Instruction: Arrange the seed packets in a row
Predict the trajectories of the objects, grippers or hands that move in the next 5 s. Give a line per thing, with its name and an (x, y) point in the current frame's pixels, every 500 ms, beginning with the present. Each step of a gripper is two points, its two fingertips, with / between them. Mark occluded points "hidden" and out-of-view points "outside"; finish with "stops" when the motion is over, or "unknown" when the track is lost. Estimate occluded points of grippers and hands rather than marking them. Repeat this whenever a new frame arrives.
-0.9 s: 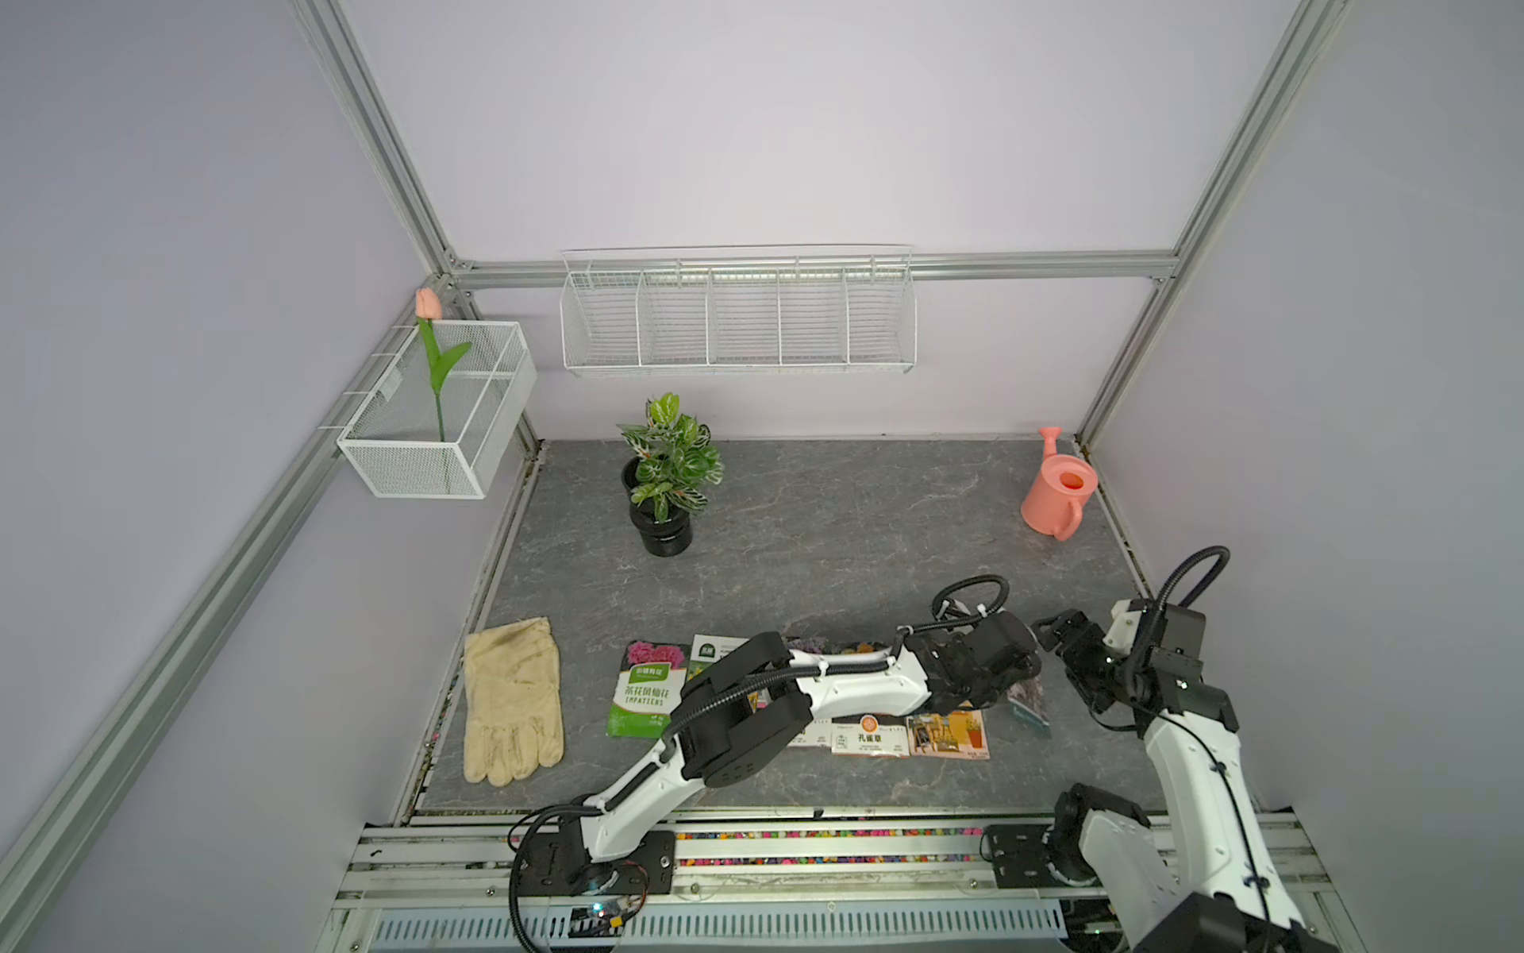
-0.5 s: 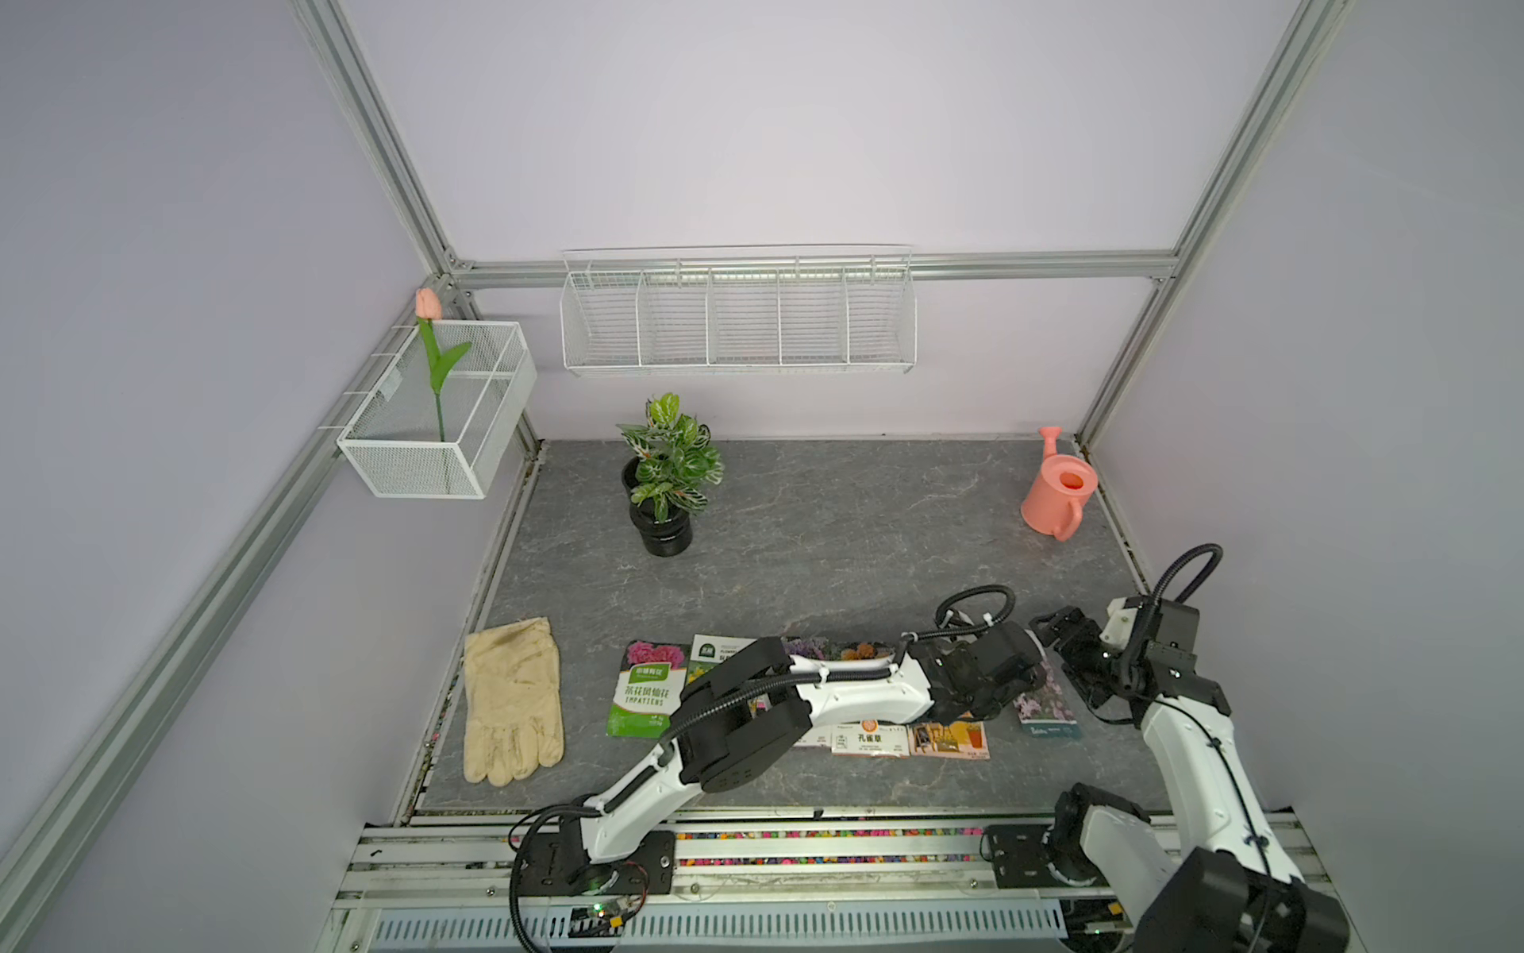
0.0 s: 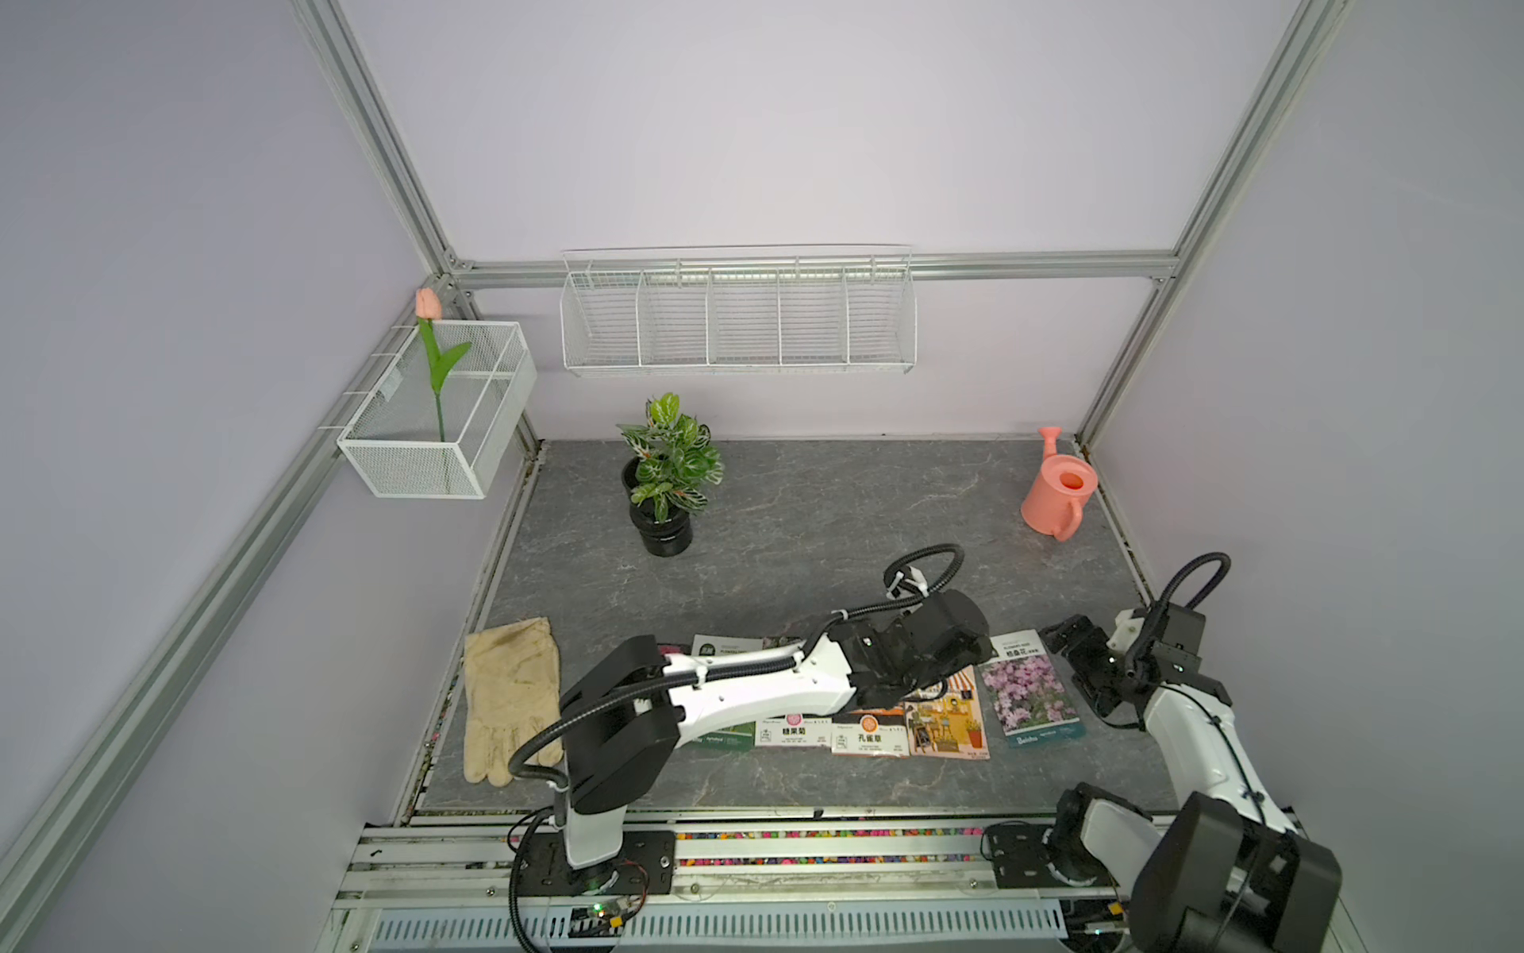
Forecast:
robot's left gripper: (958, 643)/(987, 626) (835, 605)/(869, 598) (763, 586)/(807, 578) (759, 588)/(802, 580) (758, 587)/(802, 579) (759, 587)/(804, 579) (757, 587)/(802, 579) (695, 548)/(760, 521) (540, 542)/(598, 506) (561, 568)/(620, 552) (565, 571)/(624, 555)
robot's right gripper: (1043, 633)/(1073, 676) (1040, 644)/(1073, 686) (1037, 641)/(1069, 683) (1029, 653)/(1060, 696) (1038, 631)/(1073, 673) (1019, 604)/(1052, 641) (1007, 602)/(1041, 637) (1006, 589)/(1050, 618) (961, 538)/(1010, 539) (993, 572)/(1044, 574) (1008, 571)/(1060, 578)

